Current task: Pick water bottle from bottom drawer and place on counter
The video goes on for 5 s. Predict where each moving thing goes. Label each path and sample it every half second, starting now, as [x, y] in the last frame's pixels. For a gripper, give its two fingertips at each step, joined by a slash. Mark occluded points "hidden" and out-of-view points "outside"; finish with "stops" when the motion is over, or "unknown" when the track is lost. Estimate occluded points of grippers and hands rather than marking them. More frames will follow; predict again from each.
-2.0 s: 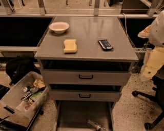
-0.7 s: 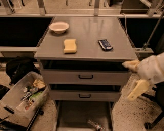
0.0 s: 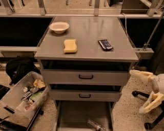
robot gripper: [140, 112]/[130, 72] [135, 114]/[128, 73] [130, 116]/[125, 75] [125, 118]/[123, 76] [121, 119]/[122, 78] [121, 119]/[124, 83] [122, 119]/[126, 91] [121, 120]/[126, 93] [116, 122]/[126, 98] [115, 126]/[127, 105] [113, 128]/[126, 110]

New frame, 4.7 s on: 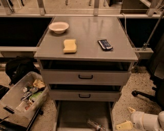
robot gripper: [115, 127]/[128, 108] [111, 128]/[125, 111] [107, 129]/[121, 115] [105, 130]/[118, 116] [102, 130]/[117, 116] [98, 130]/[112, 116] [94, 130]/[109, 115] [91, 128]/[108, 113] [88, 127]/[106, 112] [85, 127]/[101, 112] [83, 128]/[99, 114]

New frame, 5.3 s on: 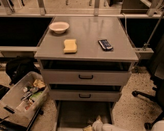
robot gripper: [83, 129]/[99, 116] [83, 128]/[99, 115] [83, 128]/[99, 115] [82, 127]/[98, 114] [82, 127]/[98, 115] [83, 126]/[97, 115] [85, 123]/[93, 117] [85, 123]/[92, 117] [85, 124]/[92, 118] [85, 124]/[91, 119] [84, 126]/[90, 120]

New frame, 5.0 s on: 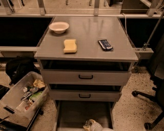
clear plastic water bottle: [94, 127] [100, 119] [106, 115] [106, 114] [107, 110] [111, 104] [112, 103] [114, 91] [115, 71] [112, 46] [111, 38]
robot gripper: [84, 126]/[90, 120] [89, 118]/[97, 112] [94, 113]/[103, 108] [94, 112]/[103, 106] [94, 110]/[103, 103] [97, 105]/[106, 96] [97, 104]/[106, 95] [99, 92]/[109, 83] [99, 70]/[111, 60] [93, 47]/[109, 31] [91, 39]/[108, 21]

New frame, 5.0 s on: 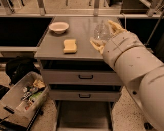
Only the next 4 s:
clear plastic water bottle: [111, 38] [118, 34] [139, 30] [148, 27] [132, 22] [126, 25] [113, 33] [110, 36] [107, 38]
robot gripper: [91, 39]/[108, 21] [98, 33]/[117, 17] [122, 26]/[141, 15] [134, 21]/[151, 14] [118, 16]/[135, 10] [114, 20]/[129, 13] [100, 28]/[114, 21] [98, 31]/[110, 24] [95, 33]/[107, 26]

